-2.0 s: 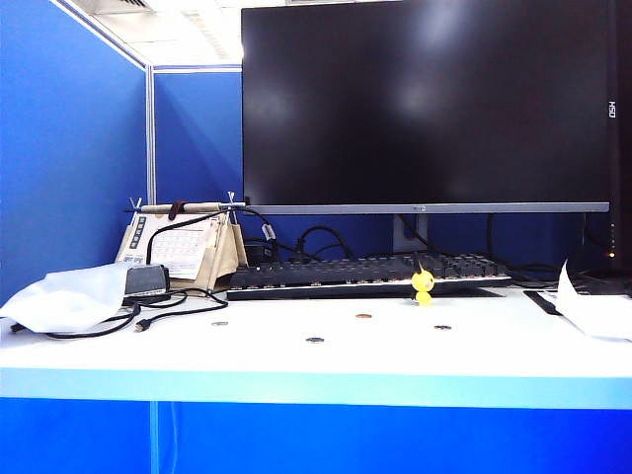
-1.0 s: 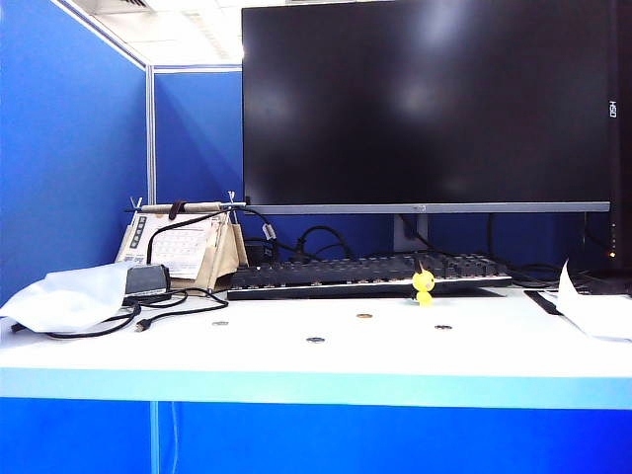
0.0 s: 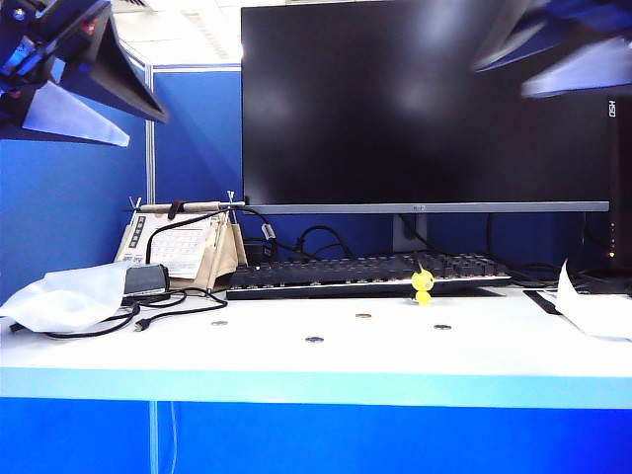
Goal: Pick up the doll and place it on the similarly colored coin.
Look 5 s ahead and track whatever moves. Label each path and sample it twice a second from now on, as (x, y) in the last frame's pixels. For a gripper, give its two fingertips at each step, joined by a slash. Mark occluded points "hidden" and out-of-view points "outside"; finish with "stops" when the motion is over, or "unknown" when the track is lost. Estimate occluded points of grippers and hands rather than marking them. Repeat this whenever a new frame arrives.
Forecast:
small yellow doll with black ears: (423, 283) (423, 283) (423, 283) (423, 283) (423, 283) (423, 283) (430, 284) (435, 284) (438, 284) (430, 256) (404, 237)
robot's left gripper: (130, 140)/(166, 120) (127, 172)/(161, 149) (124, 179)/(157, 159) (122, 190)/(155, 168) (129, 186)/(160, 162) (132, 182)/(163, 157) (139, 167)/(170, 143) (147, 157)/(176, 130) stops
robot's right gripper: (490, 51)/(546, 80) (361, 146)/(433, 141) (391, 262)/(460, 261) (393, 263)/(456, 270) (395, 291)/(457, 295) (394, 281)/(453, 285) (419, 287)/(461, 289) (421, 292)/(446, 294) (425, 296)/(445, 297) (420, 270)/(434, 270) (394, 249)/(406, 251)

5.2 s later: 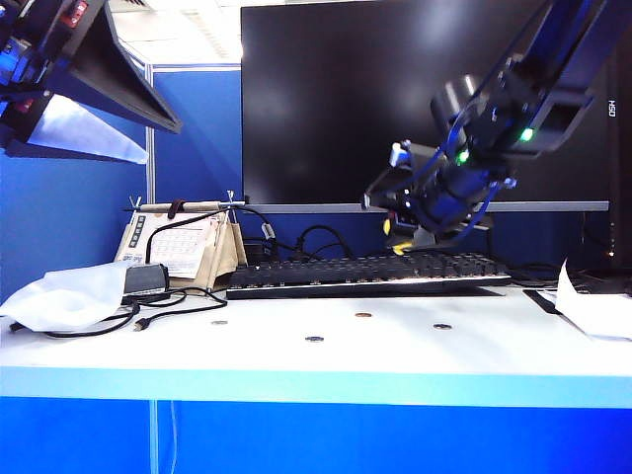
small yellow doll with black ears: (395, 230) (353, 233) (363, 265) (370, 280) (371, 285) (367, 290) (358, 289) (358, 297) stops
robot's right gripper: (387, 245)/(400, 248) (339, 242)/(352, 245) (355, 281)/(370, 283) (366, 295)/(380, 296) (364, 305)/(378, 307) (361, 313)/(378, 316) (350, 296)/(372, 300) (350, 310)/(377, 314) (343, 260)/(377, 262) (356, 290)/(390, 292) (354, 294)/(388, 296)

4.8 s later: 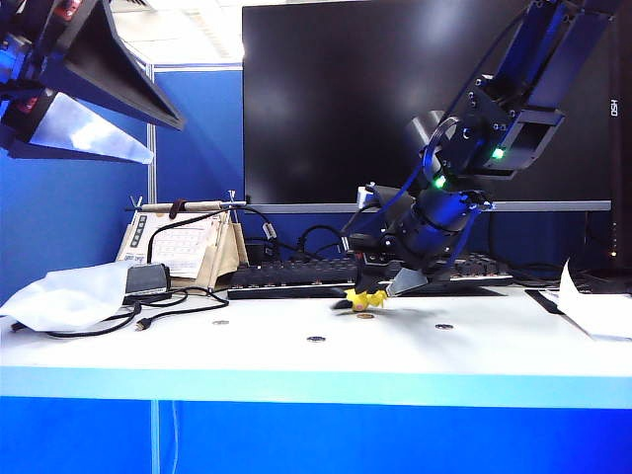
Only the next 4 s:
robot's left gripper: (152, 157)/(180, 127) (153, 159)/(180, 128) (153, 160)/(180, 128) (153, 159)/(180, 128) (155, 158)/(182, 125) (156, 158)/(182, 125) (90, 30)/outside outside outside
robot's right gripper: (354, 293)/(388, 295) (354, 301)/(388, 303) (346, 308)/(381, 312) (343, 309)/(368, 312) (345, 313)/(371, 316) (346, 313)/(372, 317) (357, 197)/(386, 203) (451, 120)/(486, 134) (627, 111)/outside

